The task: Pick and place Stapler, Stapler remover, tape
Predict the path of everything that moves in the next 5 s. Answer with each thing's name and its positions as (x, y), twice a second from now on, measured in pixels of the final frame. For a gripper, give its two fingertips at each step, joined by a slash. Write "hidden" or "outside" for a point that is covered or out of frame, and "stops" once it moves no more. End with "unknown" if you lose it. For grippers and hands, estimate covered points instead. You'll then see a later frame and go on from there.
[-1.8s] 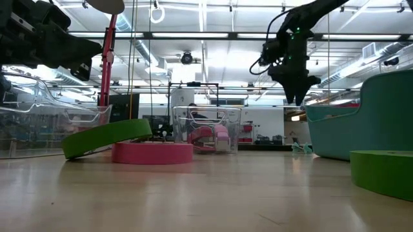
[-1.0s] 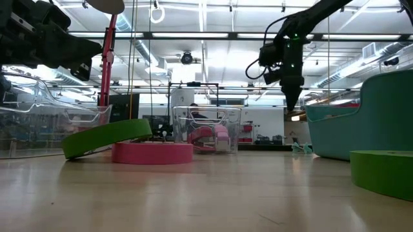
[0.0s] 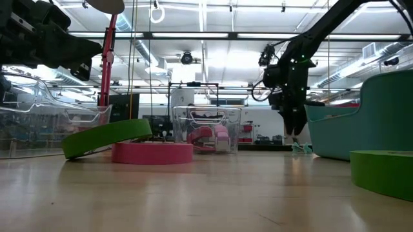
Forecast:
teal staple remover: (302, 148) (302, 148) (303, 149) (303, 149) (300, 128) (303, 109) (314, 92) (329, 83) (350, 85) hidden hidden
robot's right gripper: (296, 136)/(289, 135) (301, 147)/(294, 146) (299, 146)/(296, 146) (298, 146)/(298, 146) (299, 134)/(299, 134) (292, 104)/(292, 104) (306, 85)/(306, 85) (329, 74)/(329, 74) (349, 80)/(349, 80) (353, 80)/(350, 83) (326, 69)/(321, 73)

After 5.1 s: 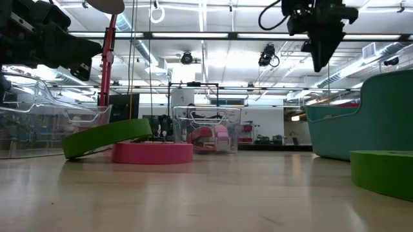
robot's right gripper: (322, 68)/(318, 72) (292, 64)/(288, 67) (269, 47)/(263, 52) (296, 18)/(273, 29) (337, 18)/(295, 35) (375, 66)/(310, 76) outside/(341, 109) outside/(336, 146) outside/(346, 141) outside/(358, 169) (412, 174)/(357, 169)

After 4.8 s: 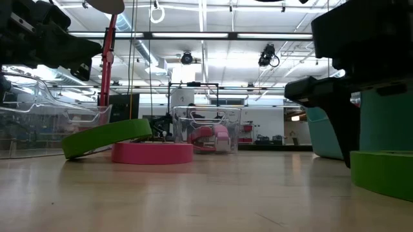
green tape roll: (390, 174) (391, 174) (386, 142) (370, 63) (306, 28) (256, 14) (225, 8) (211, 3) hidden hidden hidden
robot's left gripper: (100, 48)/(98, 47) (100, 48)/(98, 47) (100, 48)/(98, 47) (100, 48)/(98, 47) (100, 48)/(98, 47) (100, 48)/(98, 47) (100, 33)/(98, 30) outside outside outside outside
robot's right gripper: outside/(354, 168) (397, 174)/(366, 171) (399, 167)/(372, 165) (338, 89)/(321, 92) (276, 41)/(268, 47) (238, 31)/(235, 38) outside/(206, 8) outside outside outside outside

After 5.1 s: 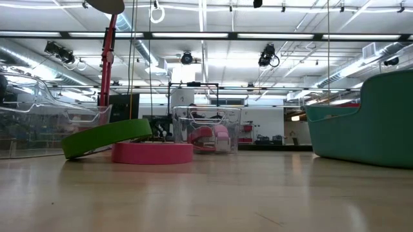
green tape roll: hidden hidden hidden hidden hidden hidden hidden hidden hidden (168, 6) (154, 5)

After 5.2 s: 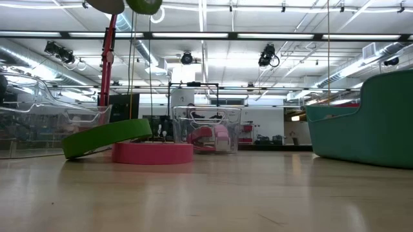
green tape roll: (144, 4) (108, 6) (78, 22) (61, 57) (55, 93) (49, 130) (47, 145) stops
robot's left gripper: outside outside (73, 8)/(68, 0) (55, 51)/(49, 45) (48, 85)/(42, 81) (48, 89)/(41, 84) (51, 86)/(40, 78) (118, 29)/(110, 15) (137, 46)/(125, 35) (141, 86)/(126, 77) (141, 92)/(125, 83)

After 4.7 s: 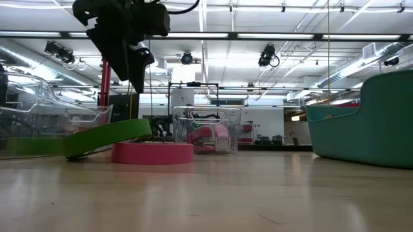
green tape roll: (106, 138) (106, 138) (106, 138) (106, 138) (106, 138) (106, 138) (113, 126) (120, 113) (139, 59) (133, 22) (100, 6)
robot's left gripper: (140, 89)/(124, 79) (134, 106)/(118, 100) (132, 125)/(115, 128) (137, 128)/(119, 133) (131, 138)/(114, 142) (128, 139)/(117, 141) (126, 139)/(119, 140) (145, 118)/(139, 118) (164, 69)/(160, 67) (158, 40)/(154, 36) (120, 24)/(115, 20)

